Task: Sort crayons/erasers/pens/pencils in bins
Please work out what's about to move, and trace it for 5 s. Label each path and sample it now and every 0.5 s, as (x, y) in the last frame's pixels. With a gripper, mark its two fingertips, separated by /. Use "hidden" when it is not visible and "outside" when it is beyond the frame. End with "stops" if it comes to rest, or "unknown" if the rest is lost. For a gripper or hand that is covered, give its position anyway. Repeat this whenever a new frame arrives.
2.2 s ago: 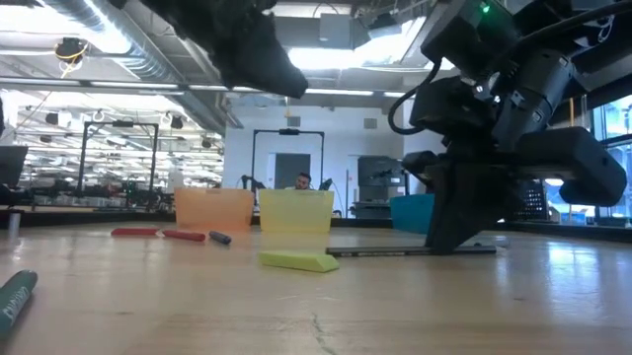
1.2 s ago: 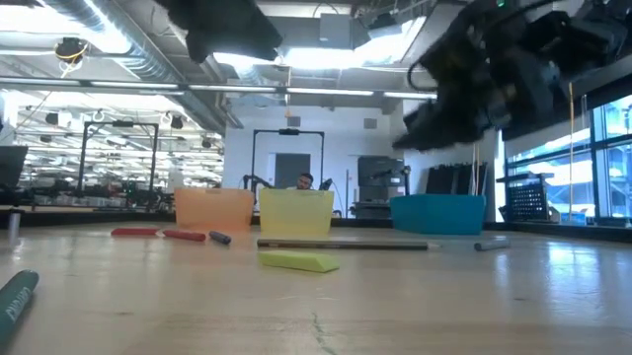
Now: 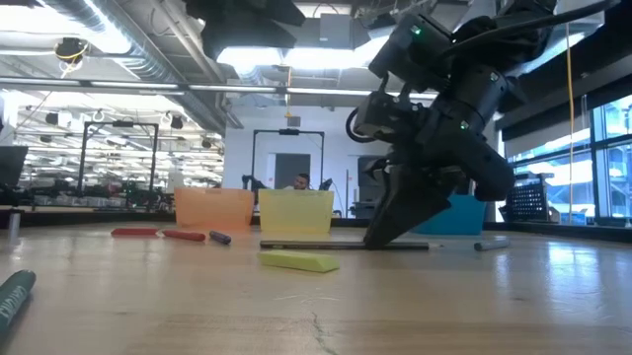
black pencil: (352, 246) (345, 242) (320, 239) (317, 232) (324, 239) (340, 239) (321, 243) (317, 244) (304, 222) (288, 195) (265, 181)
gray crayon: (492, 245) (510, 246) (508, 246) stops
robot's left gripper: (295, 42)/(302, 22) (262, 55)/(267, 42) (282, 104)/(290, 96) (242, 135)/(252, 131) (243, 134)/(254, 131) (219, 171)/(229, 170) (268, 144)/(275, 137) (308, 234)/(314, 232) (267, 268)/(269, 269) (285, 246)/(285, 246) (269, 134)/(269, 134)
robot's right gripper: (384, 269)/(383, 268) (396, 161)/(395, 162) (378, 191)/(373, 189) (371, 252)/(361, 247) (375, 256)/(374, 256) (366, 210)/(366, 210) (379, 204)/(378, 205) (380, 207)/(378, 208) (360, 195)/(360, 195) (354, 187)/(354, 187) (373, 157)/(374, 158)

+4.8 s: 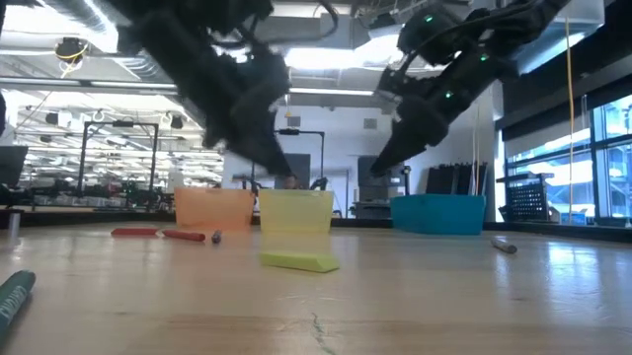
black pencil: (278, 178) (244, 184) (209, 189) hidden hidden hidden hidden hidden hidden hidden hidden
gray crayon: (504, 246) (504, 246) (504, 246) (504, 246) (504, 246) (504, 246) (504, 246) (504, 246) (499, 246) (454, 230) (342, 160)
robot's left gripper: (287, 172)/(288, 172) (233, 157)/(233, 157) (210, 190)/(212, 190) (206, 195)/(214, 195) (254, 158)/(262, 156) (282, 159)/(289, 156) (318, 182)/(325, 180) (357, 173)/(365, 172) (361, 165)/(369, 163) (360, 142)/(371, 140) (317, 71)/(326, 68)
robot's right gripper: (371, 172)/(372, 172) (375, 160)/(375, 161) (375, 160)/(376, 161) (375, 159)/(376, 161) (375, 155)/(374, 157) (418, 176)/(412, 179) (501, 209)/(483, 211) (515, 230)/(482, 223) (522, 261)/(495, 257) (476, 252)/(471, 251) (338, 151)/(337, 151)

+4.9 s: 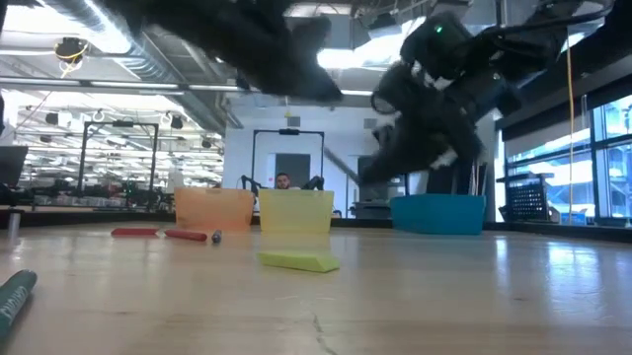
gray crayon: (343, 167) (341, 131) (339, 96) (338, 60) (337, 60) (334, 68) (315, 101) (286, 154) (281, 175) hidden hidden
robot's left gripper: (330, 96)/(340, 95) (313, 32)/(319, 25) (331, 32)/(334, 21) (335, 27)/(339, 18) (355, 39)/(356, 35) (354, 43)/(354, 42) (328, 100)/(329, 99) (275, 152)/(276, 152) (296, 191)/(296, 191) (291, 210)/(292, 210) (288, 218)/(293, 218)
robot's right gripper: (356, 183)/(354, 182) (333, 68)/(332, 70) (334, 53)/(333, 55) (335, 50)/(333, 52) (338, 47)/(336, 49) (338, 57)/(336, 58) (334, 103)/(340, 110) (335, 120)/(339, 130) (333, 150)/(338, 154) (330, 173)/(336, 173) (330, 174)/(336, 174)

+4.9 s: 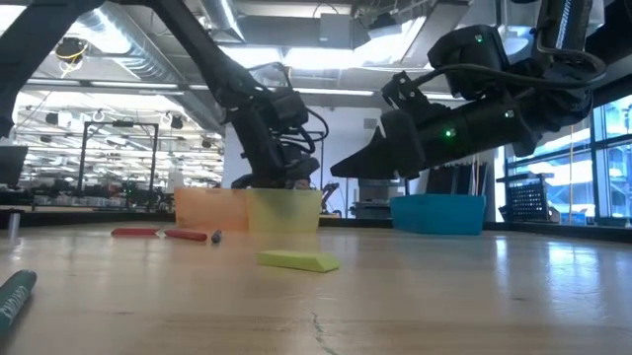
dark purple crayon: (216, 237) (216, 237) (216, 237) (216, 236) (214, 236) (202, 235) (215, 223) (267, 169) (284, 157) hidden hidden
red crayon: (185, 235) (185, 235) (185, 235) (185, 235) (185, 235) (158, 235) (129, 236) (112, 236) (99, 238) stops
robot's left gripper: (289, 218)/(292, 218) (311, 185)/(318, 184) (297, 145)/(304, 144) (242, 188)/(253, 185) (215, 237)/(227, 237) (214, 242)/(218, 242) (233, 223)/(234, 223) (294, 155)/(295, 155) (293, 166)/(294, 166) (292, 196)/(293, 196) (288, 209)/(294, 209)
robot's right gripper: (330, 174)/(336, 174) (331, 176)/(336, 176) (333, 181)/(338, 181) (330, 177)/(336, 180) (330, 179)/(337, 182) (331, 180)/(337, 183) stops

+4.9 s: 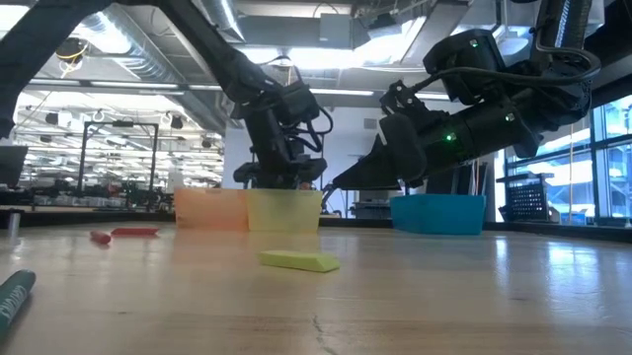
red crayon: (100, 238) (98, 238) (98, 238) (98, 238) (98, 238) (98, 238) (98, 238) (122, 237) (147, 237) (169, 237) (182, 236)
robot's left gripper: (289, 209)/(293, 209) (290, 211)/(297, 211) (283, 159)/(289, 160) (206, 179)/(215, 182) (128, 178)/(142, 179) (100, 177)/(97, 182) (123, 209)/(116, 209) (95, 234)/(82, 235) (138, 223)/(114, 226) (172, 234)/(153, 236) (167, 245)/(162, 246)

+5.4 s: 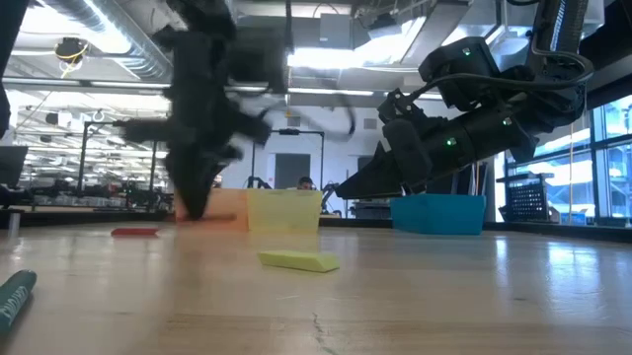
red crayon: (206, 218) (291, 146) hidden hidden hidden hidden hidden hidden hidden hidden hidden
green crayon: (12, 301) (12, 301) (12, 301) (12, 301) (12, 301) (12, 301) (12, 301) (11, 301) (68, 261) (163, 196) (243, 165)
robot's left gripper: (195, 221)/(194, 221) (291, 149)/(292, 149) (286, 197)/(288, 197) (277, 205)/(284, 205) (279, 189)/(285, 189) (256, 171)/(251, 167) (187, 160)/(136, 147) (74, 234)/outside (34, 304)/outside (150, 213)/(145, 214) (263, 135)/(264, 135)

